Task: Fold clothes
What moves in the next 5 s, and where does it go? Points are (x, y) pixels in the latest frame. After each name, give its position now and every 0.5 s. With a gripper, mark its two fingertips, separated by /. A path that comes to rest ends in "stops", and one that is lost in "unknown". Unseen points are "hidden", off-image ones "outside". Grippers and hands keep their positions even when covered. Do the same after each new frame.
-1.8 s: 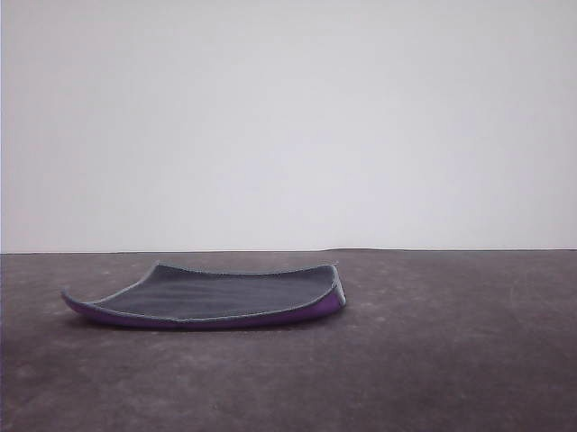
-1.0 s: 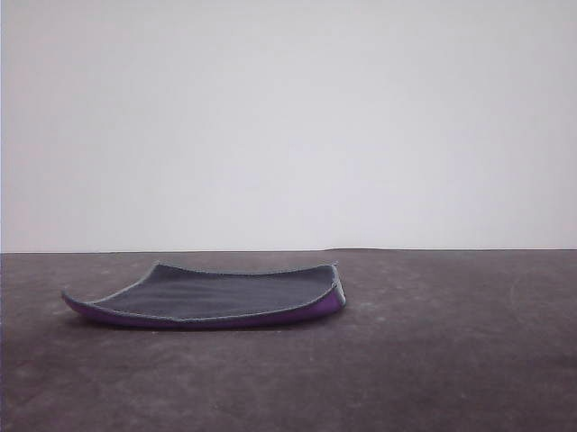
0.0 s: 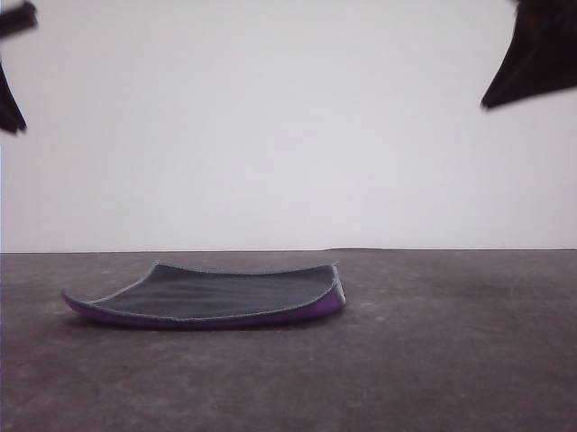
purple and grey cloth: (213, 297) (213, 297) (213, 297) (213, 297) (213, 297) (214, 295) (215, 292) (216, 290) (216, 285) (211, 286) (208, 287)
robot's left gripper: (14, 120)/(17, 119) (39, 181)/(41, 180) (25, 189)/(57, 175) (85, 231)/(110, 217) (133, 259)/(154, 245) (164, 280)/(184, 266) (172, 276)/(173, 275) (156, 274)/(156, 274) (126, 268)/(126, 268) (111, 268)/(111, 268) (102, 267)/(102, 267)
robot's right gripper: (481, 95)/(481, 95) (468, 171)/(469, 172) (450, 162)/(482, 182) (361, 198)/(387, 218) (318, 248)/(343, 268) (301, 257)/(325, 277) (312, 266)/(314, 268) (309, 261)/(311, 263) (313, 252)/(315, 255) (325, 261)/(327, 264) (326, 259)/(328, 262)

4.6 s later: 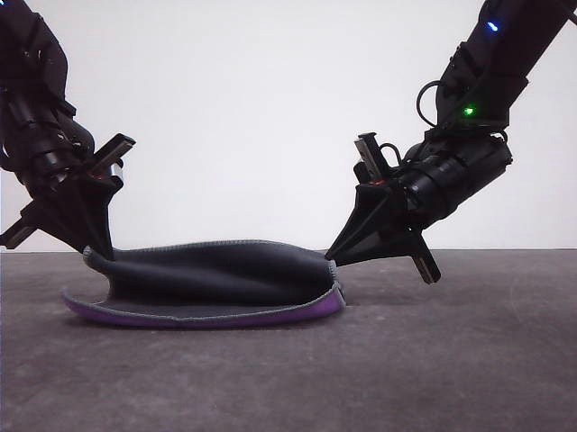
purple and grey cloth: (209, 286) (207, 287) (205, 287) (204, 289) (203, 297) (203, 304) stops
robot's left gripper: (108, 268)/(108, 268) (101, 266)/(101, 266) (99, 265)/(122, 244) (94, 271)/(134, 232) (98, 221)/(141, 174) (27, 104)/(73, 79) outside/(32, 82) stops
robot's right gripper: (325, 259)/(326, 262) (327, 259)/(329, 262) (329, 259)/(332, 264) (328, 236)/(342, 264) (320, 175)/(335, 208) (397, 48)/(416, 73) outside (424, 223)/(455, 253) (331, 274)/(355, 306) (317, 277)/(337, 306) (311, 278)/(331, 307)

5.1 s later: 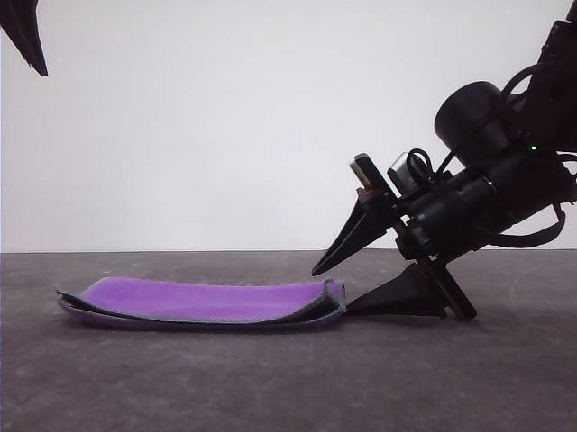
purple and grey cloth: (203, 305) (203, 305) (199, 304) (172, 295) (154, 293) (139, 293) stops
robot's left gripper: outside/(33, 81) outside/(33, 81) outside/(33, 81) outside/(33, 81) outside/(31, 81) outside/(31, 81) outside/(30, 81) outside/(30, 81) (4, 93)/(5, 93) stops
robot's right gripper: (317, 278)/(338, 307) (315, 285)/(337, 313) (308, 293)/(308, 293) (193, 253)/(193, 253) (91, 232)/(92, 232) (84, 226)/(110, 263) (155, 196)/(185, 229) (400, 130)/(433, 138) (563, 106)/(563, 106) (559, 103)/(559, 103) (555, 100)/(555, 100)

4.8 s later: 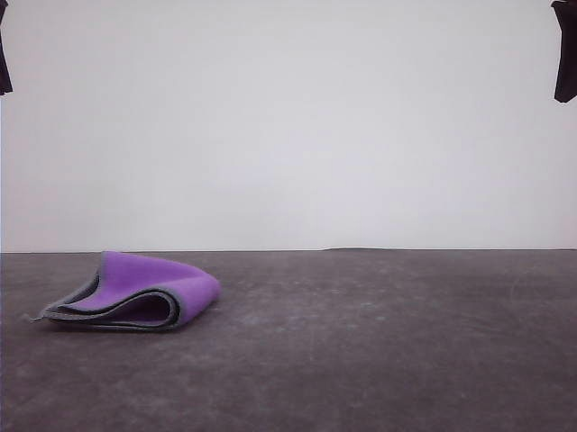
robot's left gripper: (4, 93)/(5, 93) (3, 48)/(4, 47) outside outside outside stops
robot's right gripper: (555, 100)/(555, 100) (555, 100)/(555, 100) (555, 100)/(555, 100) (555, 100)/(555, 100) (554, 99)/(554, 99) (553, 73)/(553, 73) outside outside outside outside outside

